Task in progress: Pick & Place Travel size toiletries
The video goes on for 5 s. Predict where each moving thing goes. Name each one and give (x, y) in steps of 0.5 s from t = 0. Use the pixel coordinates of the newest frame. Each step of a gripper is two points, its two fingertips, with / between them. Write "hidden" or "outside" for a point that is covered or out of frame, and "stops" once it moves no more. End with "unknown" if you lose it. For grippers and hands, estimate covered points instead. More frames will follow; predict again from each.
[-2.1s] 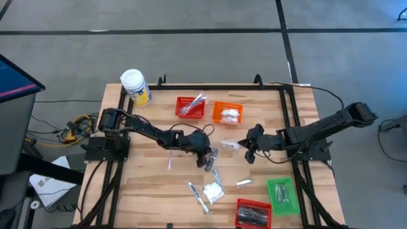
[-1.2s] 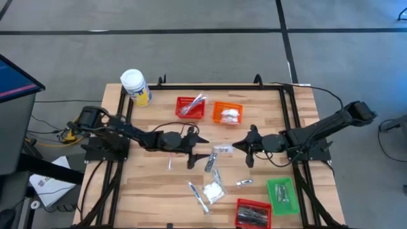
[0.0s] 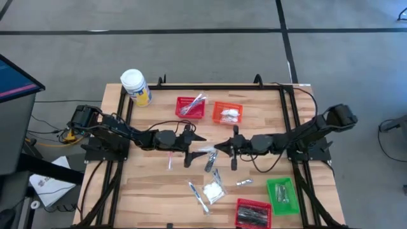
robot's left gripper: (207, 140)/(207, 153) (207, 145)/(207, 151) (207, 151)/(207, 152) stops
robot's right gripper: (214, 146)/(214, 146) (213, 146)/(213, 146) (213, 146)/(213, 146) (219, 145)/(220, 138) (218, 144)/(219, 134) (210, 142)/(211, 131) (204, 150)/(204, 140) (205, 153)/(205, 143) (204, 150)/(205, 142) (204, 154)/(204, 143) (203, 154)/(203, 143)

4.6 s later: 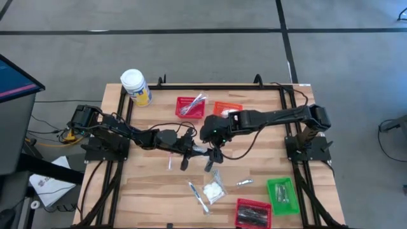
small clear packet with white contents: (203, 151) (203, 151) (203, 149) (203, 142) (221, 111) (233, 99) (232, 101) (233, 105) (232, 106) stops
robot's left gripper: (206, 153)/(206, 154) (206, 153)/(206, 153) (206, 153)/(206, 153) (205, 142)/(206, 148) (204, 139)/(205, 147) stops
robot's right gripper: (204, 154)/(204, 143) (203, 154)/(203, 143) (204, 150)/(204, 147) (206, 138)/(206, 138) (222, 108)/(222, 108) (234, 98)/(234, 98) (233, 100)/(233, 100) (234, 104)/(234, 104) (234, 107)/(234, 105) (232, 114)/(232, 108) (230, 109)/(233, 99)

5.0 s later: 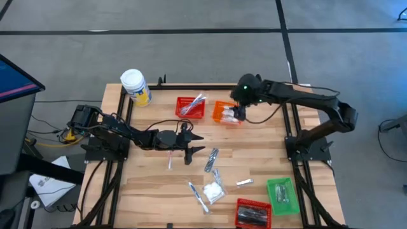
robot's left gripper: (204, 139)/(205, 147) (204, 140)/(205, 148) (205, 140)/(206, 148) (205, 140)/(206, 148) (205, 140)/(206, 148) (205, 140)/(206, 148) (205, 144)/(205, 151) (204, 154)/(204, 154) (207, 158)/(207, 158) (205, 163)/(205, 163) (204, 163)/(204, 163)
robot's right gripper: (230, 109)/(233, 99) (234, 95)/(237, 92) (234, 106)/(234, 106) (234, 109)/(234, 109) (234, 108)/(234, 108) (234, 94)/(234, 94) (231, 115)/(231, 115) (222, 138)/(222, 138) (218, 136)/(218, 136) (209, 141)/(209, 141) (212, 142)/(212, 142)

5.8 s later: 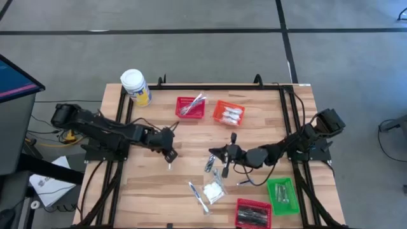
wrapped pink toothbrush: (169, 155) (169, 155) (169, 154) (167, 150) (175, 143) (181, 130) (184, 112) (187, 101) (190, 102) stops
robot's left gripper: (173, 148)/(173, 149) (165, 146)/(171, 150) (166, 150)/(172, 154) (167, 149)/(168, 149) (178, 141)/(178, 141) (185, 132)/(185, 133) (187, 103)/(187, 103) (193, 97)/(193, 97) stops

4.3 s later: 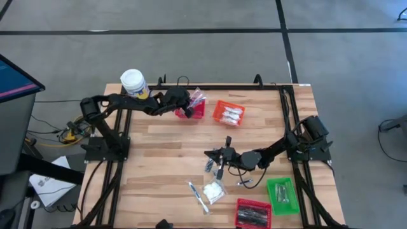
robot's left gripper: (191, 98)/(191, 99) (190, 97)/(193, 99) (194, 100)/(196, 103) (198, 101)/(201, 105) (202, 110)/(203, 114) (200, 122)/(202, 126) (201, 135)/(202, 139) (201, 144)/(201, 149) stops
robot's right gripper: (205, 152)/(205, 152) (205, 152)/(205, 152) (205, 152)/(205, 152) (205, 152)/(205, 152) (205, 152)/(205, 152) (205, 152)/(205, 152) (204, 155)/(204, 155) (203, 161)/(203, 161) (205, 167)/(205, 167) (211, 175)/(211, 175) (214, 167)/(214, 167)

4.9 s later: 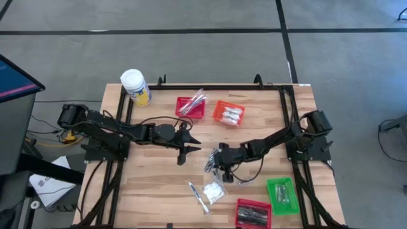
wrapped metal nail clipper: (211, 160) (211, 160) (211, 160) (211, 160) (211, 160) (211, 160) (211, 160) (211, 160) (207, 160) (201, 158) (200, 153)
robot's right gripper: (213, 167)/(213, 167) (214, 165)/(214, 165) (215, 166)/(215, 166) (216, 166)/(216, 166) (215, 165)/(215, 165) (215, 164)/(215, 164) (214, 165)/(214, 165) (215, 163)/(215, 163) (211, 165)/(211, 165) (201, 165)/(201, 165) (197, 156)/(197, 156)

